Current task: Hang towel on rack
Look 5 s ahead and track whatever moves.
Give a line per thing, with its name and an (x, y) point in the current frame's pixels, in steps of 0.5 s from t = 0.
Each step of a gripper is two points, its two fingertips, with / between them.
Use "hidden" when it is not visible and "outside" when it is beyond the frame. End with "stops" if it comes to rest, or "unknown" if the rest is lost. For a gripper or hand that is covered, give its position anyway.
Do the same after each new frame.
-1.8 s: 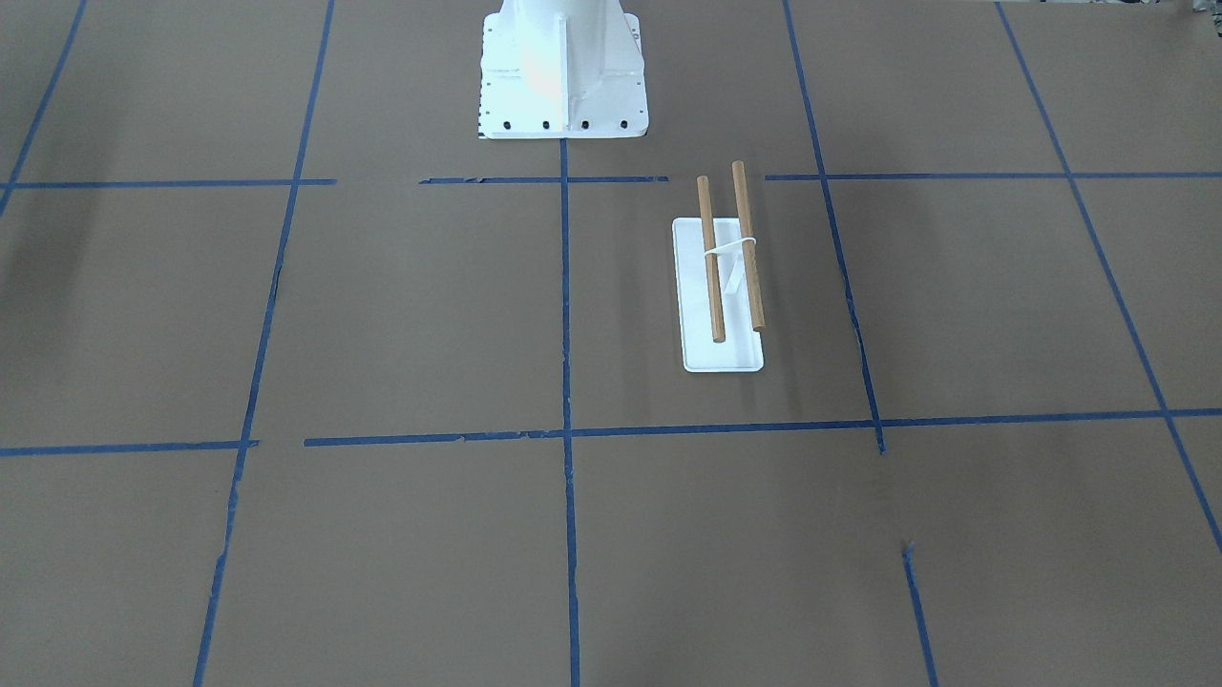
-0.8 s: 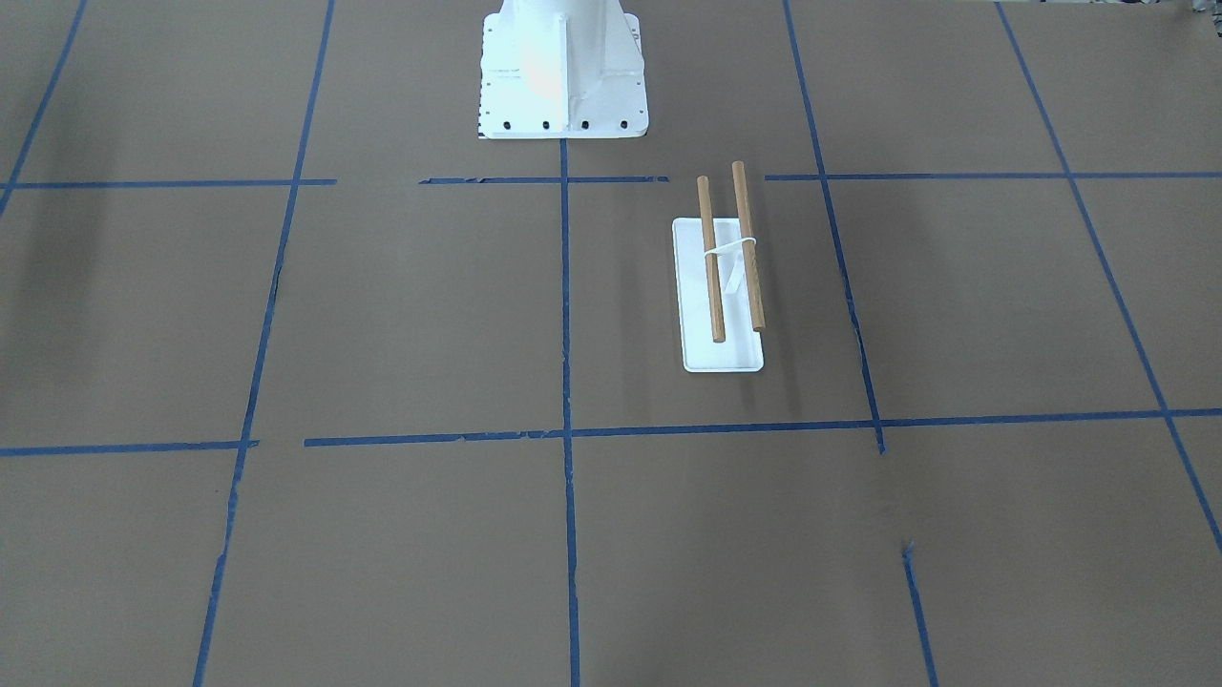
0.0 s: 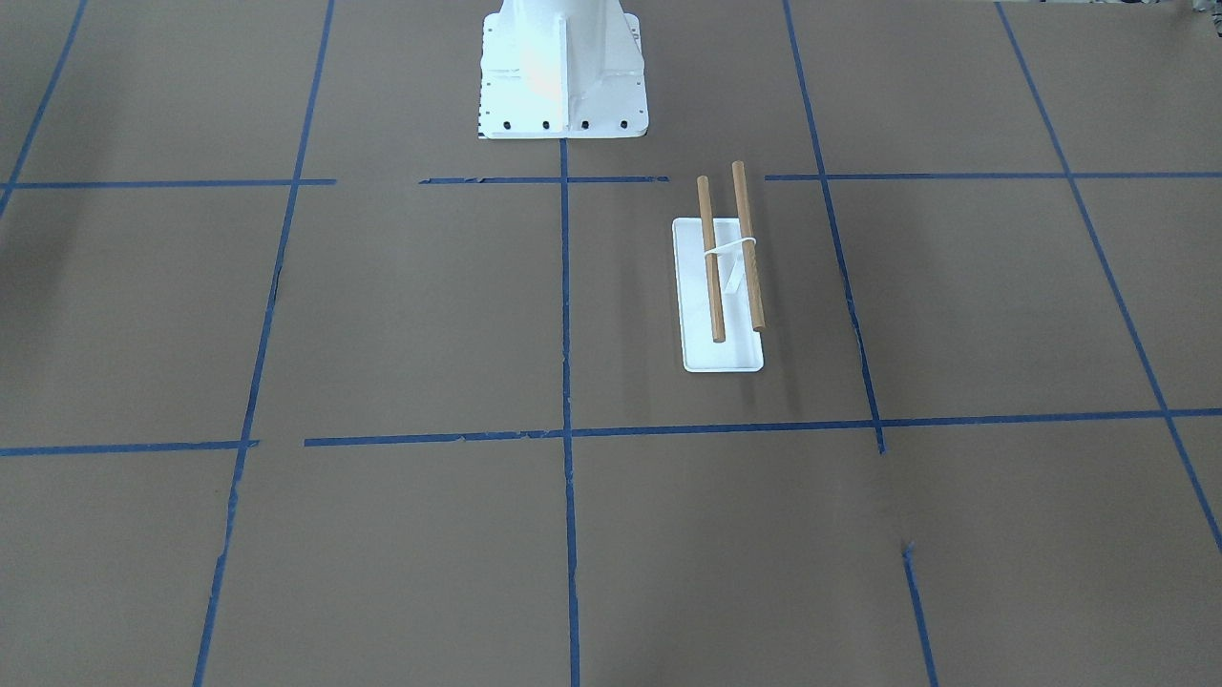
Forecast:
purple towel: hidden hidden hidden hidden hidden hidden hidden (340, 384) (447, 328) (504, 297) (527, 284)
robot's left gripper: outside outside outside outside outside outside (1080, 343)/(991, 313) (819, 291)/(749, 282) (684, 287)/(625, 297) (617, 287)/(570, 311) (594, 288)/(560, 318)
robot's right gripper: outside outside outside outside outside outside (152, 405)/(148, 409) (322, 325)/(318, 329) (452, 252)/(448, 256) (497, 223)/(494, 227) (500, 222)/(496, 225)

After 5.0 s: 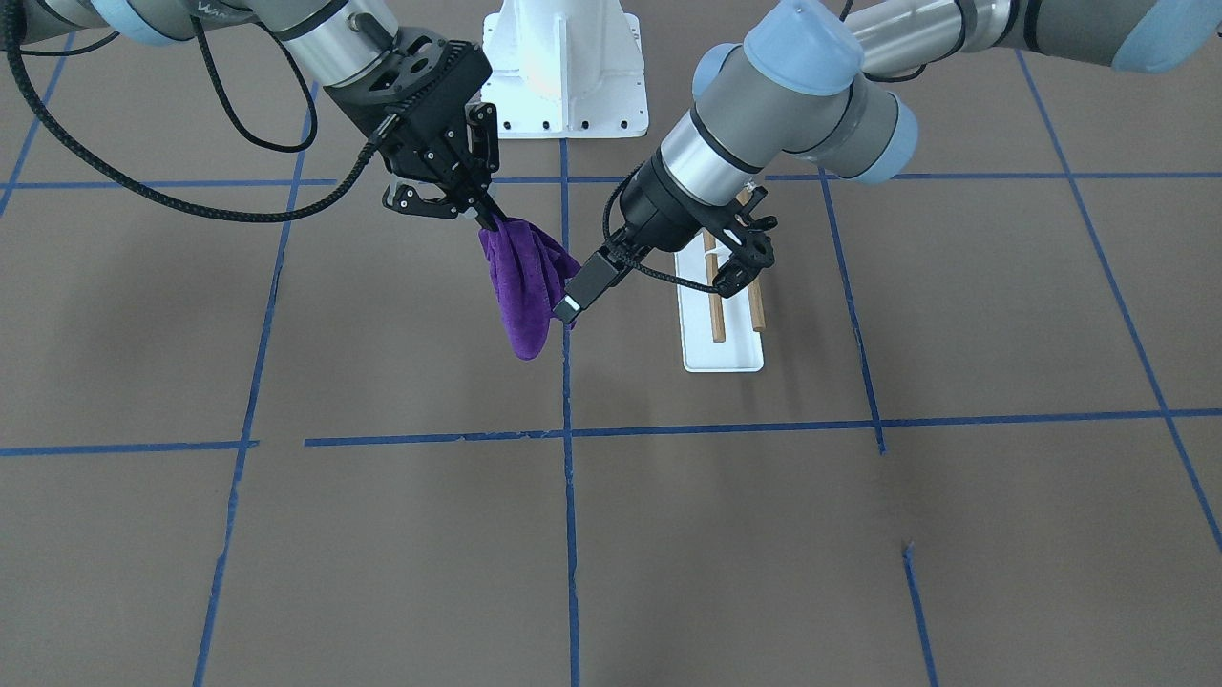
purple towel: (529, 282) (532, 279) (533, 279) (550, 293) (573, 311) (597, 329) (639, 324) (675, 317) (693, 312) (711, 307) (726, 303)
robot's left gripper: (593, 288)/(559, 318) (579, 282)/(545, 313) (564, 283)/(539, 305) (549, 291)/(546, 293) (554, 293)/(552, 294) (580, 300)/(579, 300) (653, 288)/(651, 288) (745, 274)/(744, 274) (814, 285)/(813, 285) (828, 294)/(825, 295) (865, 290)/(823, 294)
robot's right gripper: (500, 221)/(497, 225) (506, 217)/(503, 221) (509, 217)/(506, 221) (509, 217)/(506, 221) (501, 223)/(498, 227) (469, 215)/(428, 251) (384, 250)/(310, 297) (243, 327)/(164, 376) (133, 367)/(48, 422) (113, 371)/(27, 427) (87, 365)/outside

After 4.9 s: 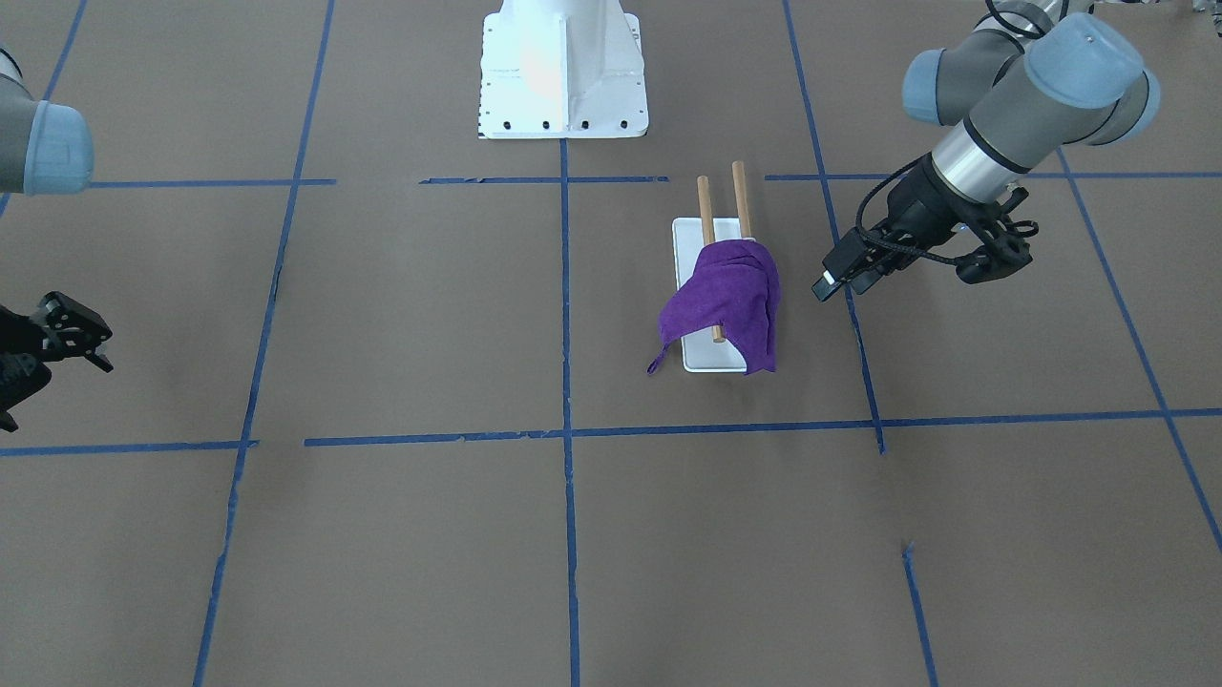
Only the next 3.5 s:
robot's left gripper: (852, 291)/(820, 296) (974, 299)/(914, 291) (1210, 297)/(1127, 280) outside outside outside outside outside
robot's right gripper: (100, 368)/(12, 423) outside outside outside stops

